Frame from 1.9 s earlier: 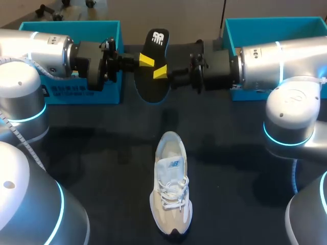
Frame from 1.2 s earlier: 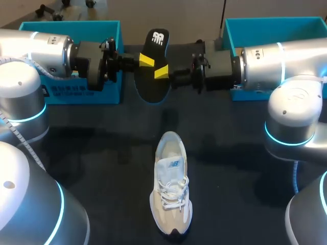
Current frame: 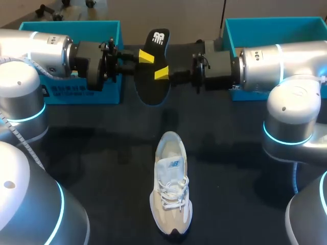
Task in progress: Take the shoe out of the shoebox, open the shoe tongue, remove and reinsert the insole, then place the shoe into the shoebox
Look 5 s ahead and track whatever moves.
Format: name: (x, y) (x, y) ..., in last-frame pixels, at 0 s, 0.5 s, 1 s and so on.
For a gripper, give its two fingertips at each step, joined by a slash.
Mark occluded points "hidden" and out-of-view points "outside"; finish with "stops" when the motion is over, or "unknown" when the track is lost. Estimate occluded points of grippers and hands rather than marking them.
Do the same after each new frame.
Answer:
black insole with white logo: (153, 69) (159, 67) (163, 66) (167, 69) (174, 76) (179, 84) (177, 86) (176, 93) (174, 99) (173, 104) (173, 106)
robot's left gripper: (153, 61)/(153, 69) (138, 60)/(133, 83) (129, 64)/(118, 89) (134, 70)/(120, 96) (136, 87)/(118, 113) (135, 103)/(117, 128) (134, 109)/(116, 134) (137, 125)/(122, 148) (140, 128)/(126, 150) (141, 135)/(130, 156) (146, 139)/(135, 159)
robot's right gripper: (155, 77)/(155, 78) (160, 77)/(161, 77) (166, 77)/(166, 77) (168, 79)/(168, 79) (176, 91)/(176, 91) (180, 100)/(180, 100) (179, 103)/(179, 103) (176, 112)/(176, 112) (176, 116)/(176, 115) (173, 123)/(173, 123) (174, 127)/(174, 127)

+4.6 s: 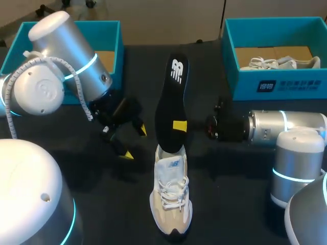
black insole with white logo: (173, 105) (173, 107) (173, 109) (174, 109) (175, 110) (178, 113) (179, 116) (176, 114) (175, 114) (174, 115) (174, 117)
robot's left gripper: (142, 137)/(131, 158) (147, 138)/(135, 159) (149, 142)/(140, 164) (148, 144)/(140, 166) stops
robot's right gripper: (173, 125)/(173, 124) (173, 127)/(173, 127) (173, 129)/(173, 129) (174, 128)/(174, 127) (176, 131)/(176, 130) (178, 135)/(178, 134) (179, 137)/(179, 137) (177, 135)/(177, 134) (174, 132)/(174, 132) (173, 133)/(173, 132) (174, 135)/(174, 135)

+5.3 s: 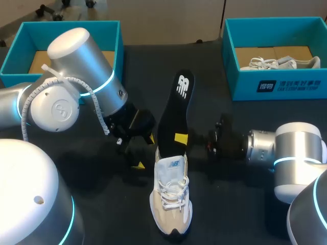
black insole with white logo: (175, 119) (176, 122) (174, 127) (172, 131) (170, 134) (168, 136) (168, 138) stops
robot's right gripper: (175, 137)/(175, 137) (176, 140)/(176, 140) (175, 145)/(175, 144) (172, 148)/(172, 148) (170, 152)/(170, 152) (169, 155)/(169, 155) (169, 156)/(169, 156) (171, 157)/(171, 157) (171, 158)/(171, 158) stops

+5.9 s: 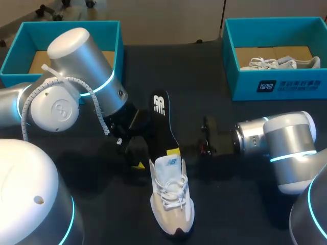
black insole with white logo: (164, 137) (165, 137) (166, 137) (166, 137) (166, 137) (166, 140) (168, 148) (168, 151) (169, 150) (169, 150) (170, 154)
robot's right gripper: (167, 155)/(167, 153) (169, 153)/(169, 152) (167, 148)/(166, 146) (165, 145)/(165, 142) (161, 140)/(161, 139) (162, 143)/(162, 143) (163, 154)/(163, 154) (163, 156)/(163, 155) (161, 149)/(161, 147) (159, 143)/(159, 141) (159, 143)/(159, 143)

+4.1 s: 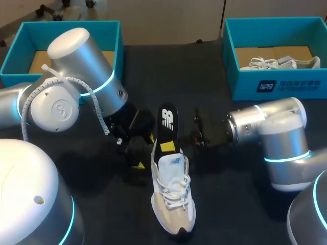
black insole with white logo: (169, 150) (169, 150) (170, 155) (171, 161) (171, 165) (171, 166) (172, 166) (172, 168) (172, 168) (172, 168) (172, 174)
robot's right gripper: (161, 149)/(161, 147) (159, 142)/(159, 141) (160, 146)/(160, 146) (160, 158)/(160, 157) (159, 155)/(159, 154) (159, 147)/(159, 145) (164, 142)/(164, 141) (163, 144)/(163, 144) (163, 143)/(163, 143) (163, 143)/(163, 143) (163, 153)/(163, 153)

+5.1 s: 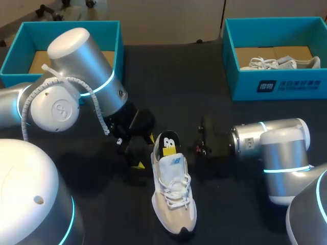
black insole with white logo: (173, 176) (173, 176) (173, 176) (173, 178) (173, 178) (173, 179) (174, 180) (174, 181) stops
robot's right gripper: (163, 152)/(163, 152) (162, 151)/(163, 150) (163, 145)/(163, 145) (163, 148)/(163, 148) (163, 149)/(163, 149) (163, 153)/(163, 153) (161, 152)/(162, 151) (163, 147)/(163, 147) (164, 151)/(164, 151) (162, 152)/(163, 152) (160, 148)/(161, 146)

